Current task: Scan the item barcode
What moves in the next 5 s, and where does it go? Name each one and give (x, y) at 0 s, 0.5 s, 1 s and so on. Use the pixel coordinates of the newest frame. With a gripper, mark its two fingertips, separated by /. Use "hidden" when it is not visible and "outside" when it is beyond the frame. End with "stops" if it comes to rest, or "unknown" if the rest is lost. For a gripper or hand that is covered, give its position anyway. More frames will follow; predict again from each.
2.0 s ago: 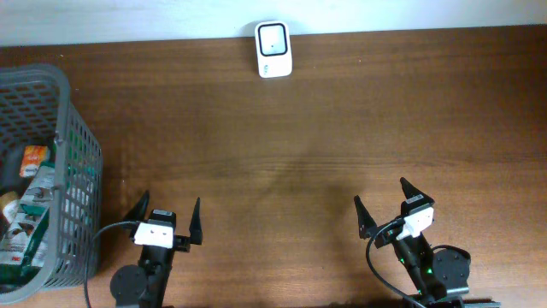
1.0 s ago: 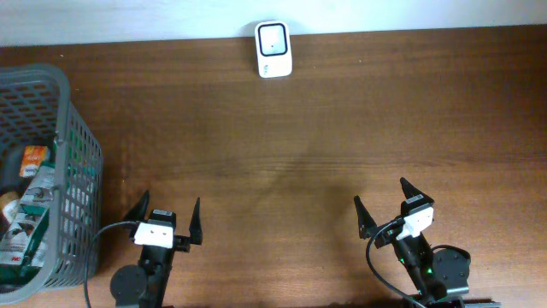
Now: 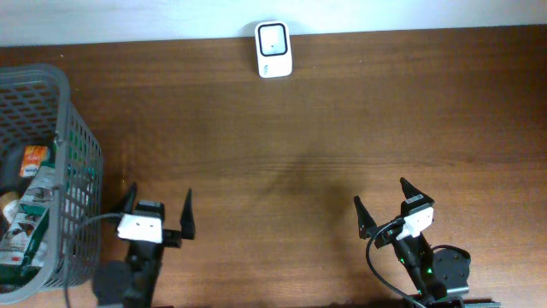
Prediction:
large green and white 3M pouch: (34, 222) (34, 222) hidden (34, 222) (34, 222) (32, 218) (21, 197) (9, 175) (73, 101) (219, 115) (276, 138)
robot's left gripper: (137, 186)/(188, 192) (129, 138)/(181, 144) (66, 73)/(128, 71) outside outside/(20, 172) (13, 205)/(45, 189) (44, 207)/(55, 201) (11, 161)/(11, 161) (49, 49)/(49, 49) (237, 90)/(237, 90) (310, 115)/(310, 115)

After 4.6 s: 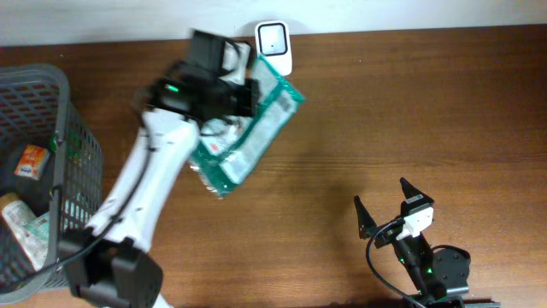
large green and white 3M pouch: (246, 126) (284, 141) (321, 157) (336, 163) stops
small jar with green lid: (65, 145) (65, 145) (65, 145) (65, 145) (65, 145) (65, 145) (65, 145) (64, 153) (63, 156) (46, 127) (18, 77)
robot's left gripper: (259, 98)/(259, 98) (318, 120)/(318, 120) (309, 133)/(340, 117) (219, 81)/(261, 76) outside/(1, 90) outside/(40, 133) (29, 154)/(67, 135) (46, 152)/(79, 138) (42, 154)/(67, 142) (18, 136)/(45, 122) outside/(7, 82)

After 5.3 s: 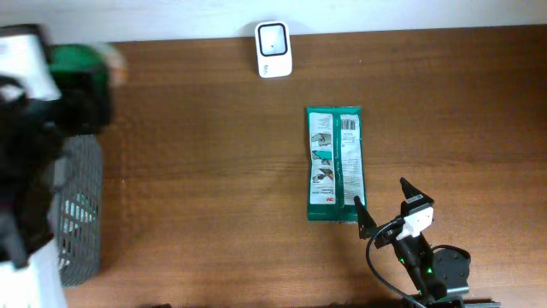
small jar with green lid: (87, 68) (248, 118) (290, 129) stops
small mint-green packet: (58, 219) (58, 219) (58, 219) (58, 219) (58, 219) (58, 219) (58, 217) (56, 209) (54, 202) (41, 167) (90, 119)
robot's left gripper: (72, 80)/(112, 76) (228, 105)/(254, 109) (278, 119)/(301, 126) (277, 119)/(306, 127) (114, 70)/(158, 64) (0, 171)/(28, 138) (22, 238)/(40, 203) (38, 243)/(57, 209) (50, 224)/(51, 221) outside (73, 121)/(73, 121)

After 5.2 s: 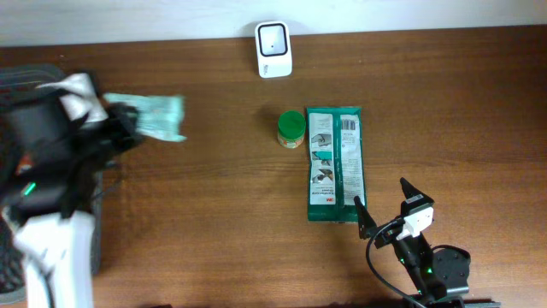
small mint-green packet: (145, 116) (234, 148) (256, 160) stops
robot's left gripper: (143, 118)/(143, 117) (239, 142)/(239, 142) (254, 151)/(267, 149) (221, 132)/(243, 130) (11, 122)/(54, 93) outside (4, 165)/(39, 156) (17, 156)/(44, 155) (38, 157)/(38, 157) outside outside

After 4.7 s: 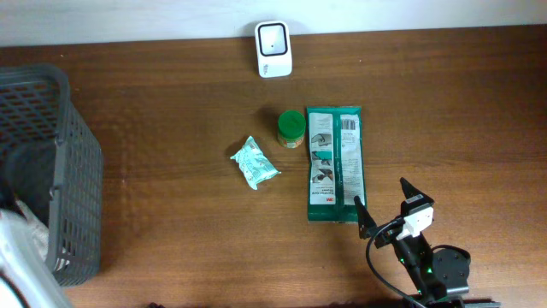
small orange pack: hidden (123, 86) (208, 119) (206, 148) (204, 172) stops
white tube with gold cap: (27, 232) (27, 232) (27, 232) (27, 232) (27, 232) (27, 232) (27, 232) (27, 232) (24, 216) (18, 189) (13, 163)
robot's left gripper: outside (102, 86)/(102, 86) (211, 122)/(211, 122) (214, 148)/(214, 148) (200, 148)/(228, 147) (65, 102)/(109, 83) outside (6, 241)/(33, 212) (29, 249)/(48, 232) (32, 239)/(32, 239) outside

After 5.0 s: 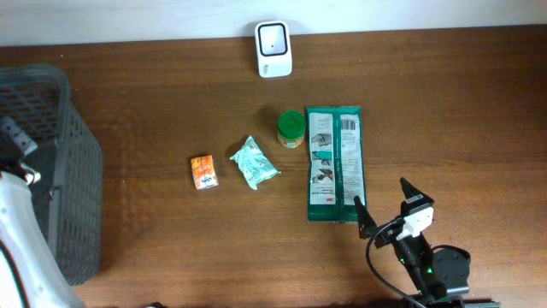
small mint-green packet: (255, 163) (255, 163) (255, 163) (257, 163) (267, 163) (278, 164) (283, 165) stops
white tube with gold cap: (13, 163) (81, 150) (150, 138) (211, 131) (238, 142) (249, 147) stops
robot's left gripper: outside (104, 102)/(104, 102) (198, 126)/(198, 126) (215, 138)/(215, 138) (234, 149)/(234, 149) (248, 150)/(250, 150) (222, 140)/(255, 139) (172, 88)/(213, 83) (162, 84)/(205, 86) stops
robot's right gripper: (357, 197)/(397, 181) (357, 197)/(397, 181) (357, 197)/(397, 181) (357, 197)/(397, 181) (357, 197)/(397, 181) (357, 197)/(397, 181) (357, 197)/(397, 181) (357, 197)/(397, 181) (360, 196)/(400, 181) (367, 171)/(410, 161) (356, 149)/(396, 148)

